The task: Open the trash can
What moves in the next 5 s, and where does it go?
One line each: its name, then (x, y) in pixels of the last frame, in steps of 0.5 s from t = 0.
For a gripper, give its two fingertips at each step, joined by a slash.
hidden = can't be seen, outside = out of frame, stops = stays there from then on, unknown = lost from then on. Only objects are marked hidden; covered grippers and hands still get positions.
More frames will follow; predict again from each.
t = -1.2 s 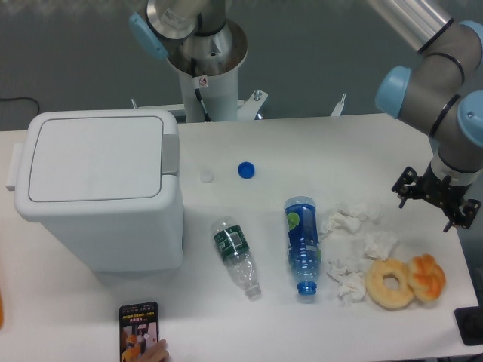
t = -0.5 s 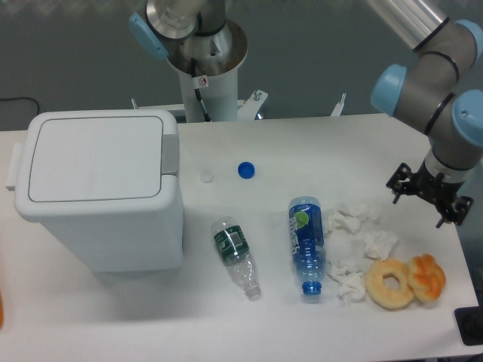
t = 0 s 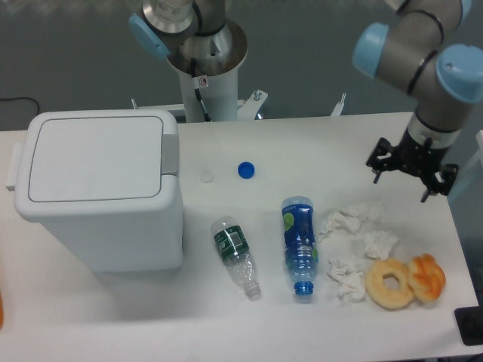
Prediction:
gripper: (425, 195)/(380, 179) (358, 173)/(311, 158) (273, 164)/(270, 163) (221, 151)/(221, 151) (189, 151)/(189, 151) (182, 161)/(182, 161) (183, 164)/(183, 164) (183, 165)/(183, 165) (179, 160)/(179, 160) (171, 154)/(171, 154) (171, 154)/(171, 154)

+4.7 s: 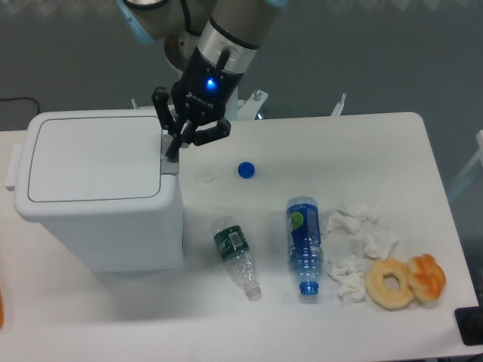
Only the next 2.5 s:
white trash can lid: (97, 158) (97, 158) (91, 155) (45, 125) (32, 126) (27, 127)
gripper: (171, 155)/(171, 155) (172, 155)/(172, 155) (172, 157)/(172, 157) (173, 158)/(173, 158) (192, 162)/(162, 148) (271, 156)/(221, 137)

